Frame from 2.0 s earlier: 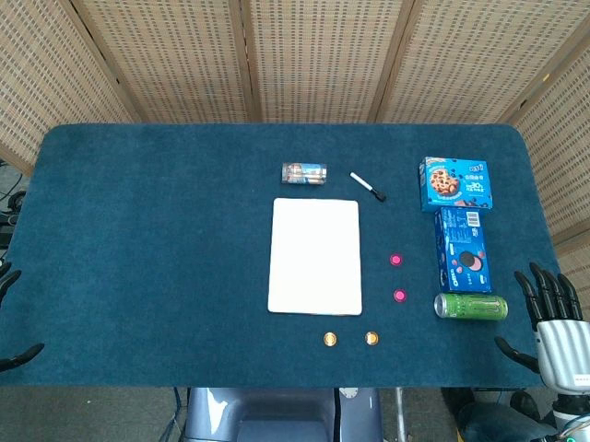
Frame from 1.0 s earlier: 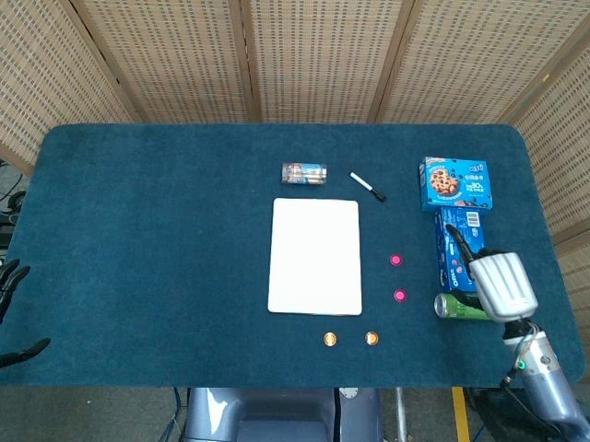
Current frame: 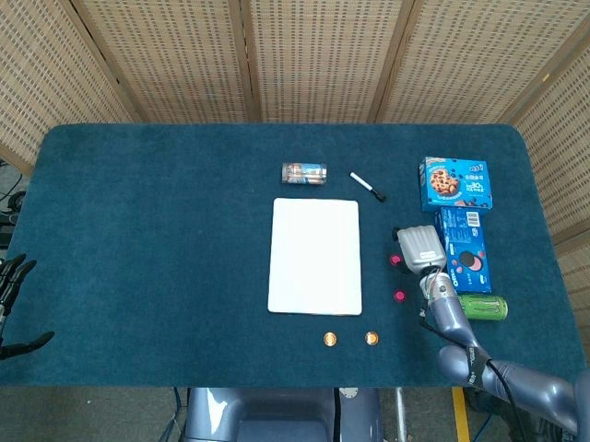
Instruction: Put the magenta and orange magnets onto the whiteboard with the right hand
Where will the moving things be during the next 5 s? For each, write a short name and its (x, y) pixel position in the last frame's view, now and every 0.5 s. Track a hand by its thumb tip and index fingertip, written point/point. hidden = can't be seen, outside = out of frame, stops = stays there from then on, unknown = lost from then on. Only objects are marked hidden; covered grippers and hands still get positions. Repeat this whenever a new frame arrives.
first magenta magnet: (395, 260) (395, 260) (395, 260) (395, 261) (381, 257) (346, 242) (305, 247) (295, 255) stops
right robot hand: (399, 264)/(395, 239) (398, 266)/(393, 247) (398, 266)/(395, 252) (398, 267)/(395, 255) (384, 262)/(382, 251) (349, 249)/(347, 236) (309, 254)/(306, 241) (310, 269)/(299, 231) (398, 295)/(383, 259) (399, 302)/(391, 276) (399, 304)/(391, 282)

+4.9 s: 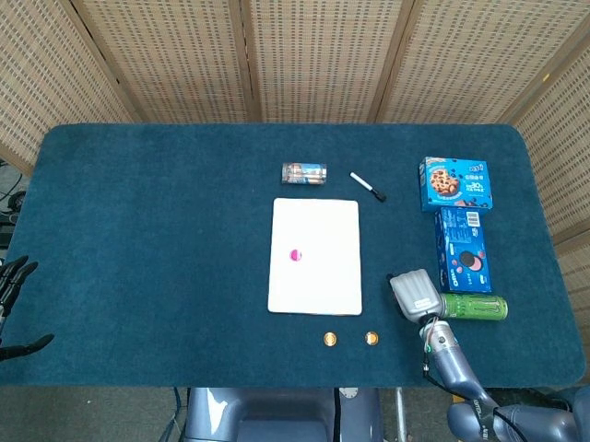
second magenta magnet: hidden (399, 296) (396, 296) (353, 262) (329, 249) stops
right robot hand: (399, 304)/(390, 281) (399, 302)/(394, 286) (398, 303)/(394, 290) (354, 270)/(350, 253) (334, 258)/(327, 230) (339, 281)/(329, 249) (370, 336)/(353, 299) (376, 345)/(365, 321) (374, 345)/(364, 323) (375, 347)/(368, 328) (371, 338)/(365, 322)

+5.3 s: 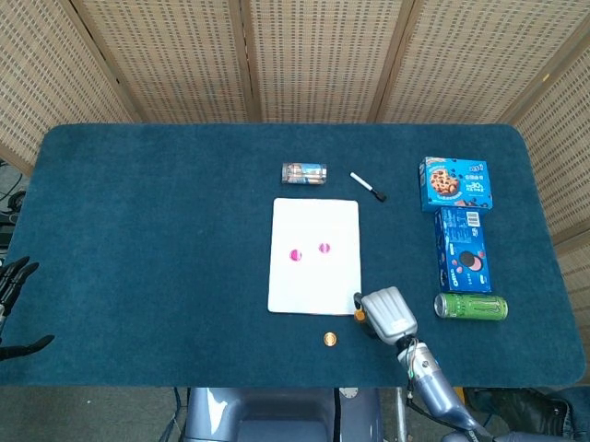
first orange magnet: (360, 315) (335, 271) (329, 277) (329, 277) (329, 277) (329, 277) (329, 277) (329, 277) (329, 277) (329, 277) hidden
second orange magnet: (330, 339) (330, 339) (330, 339) (330, 339) (330, 339) (330, 339) (330, 339) (331, 341) (328, 335) (321, 321) (307, 291)
right robot hand: (363, 323)/(358, 307) (336, 280)/(331, 260) (333, 284)/(323, 250) (337, 329)/(325, 296) (335, 343)/(322, 316) (332, 346)/(320, 323) (332, 346)/(322, 324) (333, 347)/(324, 329) (330, 342)/(322, 325) (322, 329)/(316, 311) (307, 300)/(302, 281)

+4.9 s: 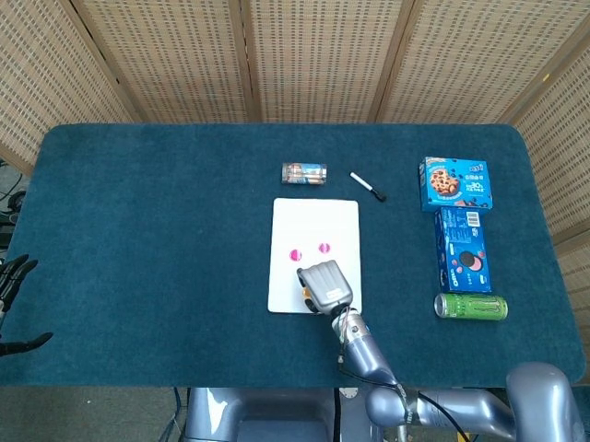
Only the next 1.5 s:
right robot hand: (308, 301)/(302, 283) (304, 294)/(301, 276) (305, 295)/(301, 276) (301, 293)/(293, 263)

